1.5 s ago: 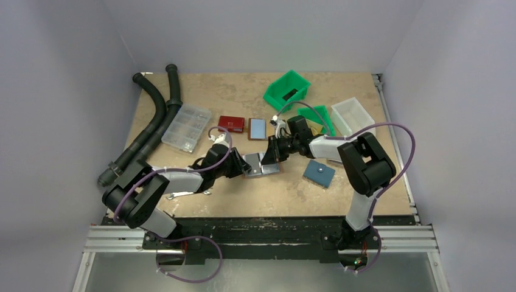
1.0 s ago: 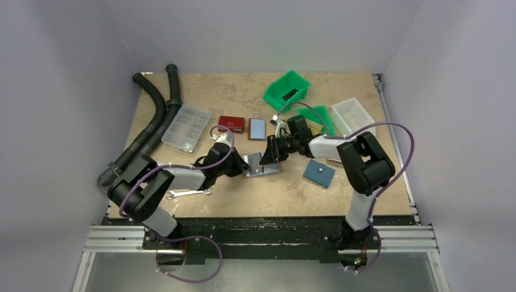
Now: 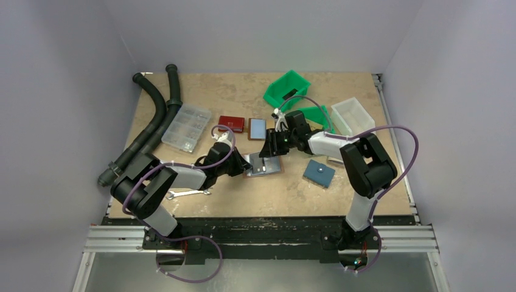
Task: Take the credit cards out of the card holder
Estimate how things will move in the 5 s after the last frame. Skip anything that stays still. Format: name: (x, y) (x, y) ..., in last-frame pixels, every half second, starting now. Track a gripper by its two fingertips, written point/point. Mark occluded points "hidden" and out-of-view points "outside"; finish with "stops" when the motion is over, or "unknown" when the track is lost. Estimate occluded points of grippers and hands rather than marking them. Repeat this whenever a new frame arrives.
black credit card: (256, 164) (257, 163) (257, 163) (257, 163) (257, 163) (257, 163) (257, 162) (260, 161) (265, 158) stops
right gripper: (259, 156)/(268, 157) (258, 157)/(268, 158) (258, 157)/(268, 158) (258, 158)/(268, 159) (259, 159)/(268, 160) (259, 160)/(267, 161) (262, 161)/(266, 162) (265, 158)/(268, 160) (269, 153)/(272, 155) (272, 148)/(275, 151) (271, 148)/(277, 150)

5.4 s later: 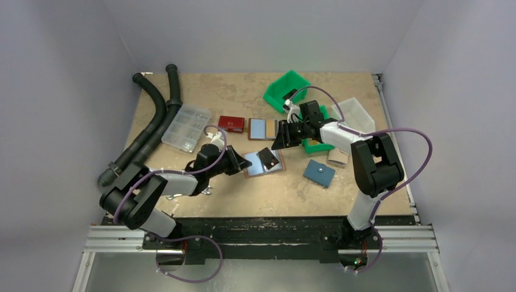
black credit card: (268, 158) (268, 158) (268, 158) (270, 158) (270, 158) (270, 158) (272, 157) (278, 120) (284, 82) (286, 74) (286, 80)
left gripper: (250, 166)/(252, 163) (260, 159)/(261, 157) (263, 158)/(264, 156) (264, 158)/(265, 156) (264, 158)/(266, 156) (264, 158)/(265, 156) (261, 154)/(263, 150) (247, 143)/(250, 138) (232, 131)/(237, 124) (227, 128)/(232, 120) (226, 128)/(232, 121)
right gripper: (271, 148)/(277, 149) (272, 148)/(279, 149) (272, 152)/(278, 153) (273, 146)/(279, 148) (272, 148)/(277, 149) (272, 151)/(275, 153) (274, 150)/(276, 152) (281, 115)/(283, 117) (288, 79)/(289, 81) (289, 72)/(291, 74) (288, 77)/(291, 80)

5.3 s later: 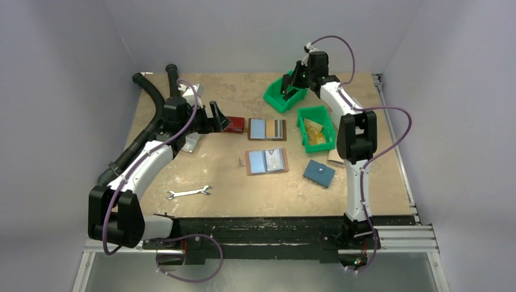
left gripper: (226, 128)/(231, 121) (228, 129)/(234, 122) (237, 134)/(242, 128) (259, 159)/(265, 153) (261, 169)/(268, 162) (252, 170)/(260, 161) (245, 174)/(255, 161) (250, 177)/(261, 164) (253, 178)/(263, 168) (255, 179)/(266, 169) (260, 176)/(269, 167)
right gripper: (288, 81)/(290, 84) (285, 82)/(294, 87) (287, 104)/(300, 110) (296, 130)/(314, 140) (297, 135)/(316, 145) (296, 140)/(316, 149) (297, 143)/(317, 151) (297, 144)/(318, 153) (298, 147)/(320, 155) (297, 151)/(319, 157) (286, 149)/(304, 155)

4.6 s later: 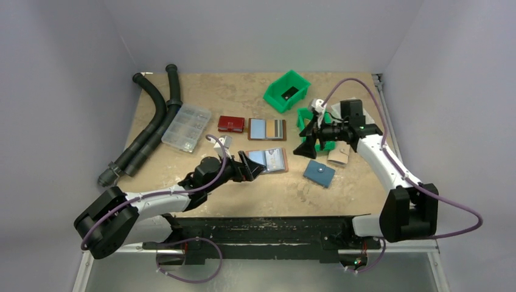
left gripper: (255, 177)/(266, 167) (262, 175)/(271, 167) (268, 172)/(276, 165) (267, 172)/(273, 166) (268, 169)/(273, 163) (267, 167)/(273, 161) stops
right gripper: (293, 152)/(314, 158) (283, 148)/(300, 154) (273, 145)/(288, 150) (273, 149)/(287, 153) (274, 150)/(287, 153) (276, 150)/(287, 152) (276, 151)/(286, 153) (276, 152)/(285, 153) stops

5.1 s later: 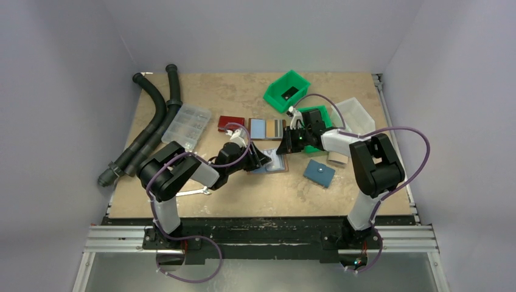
left gripper: (268, 163)/(272, 159) (267, 161)/(270, 157) (266, 161)/(269, 158) (264, 161)/(267, 159) (264, 161)/(266, 159) (264, 161)/(266, 159) (264, 161)/(266, 159) (259, 164)/(267, 158) (256, 166)/(268, 158) stops

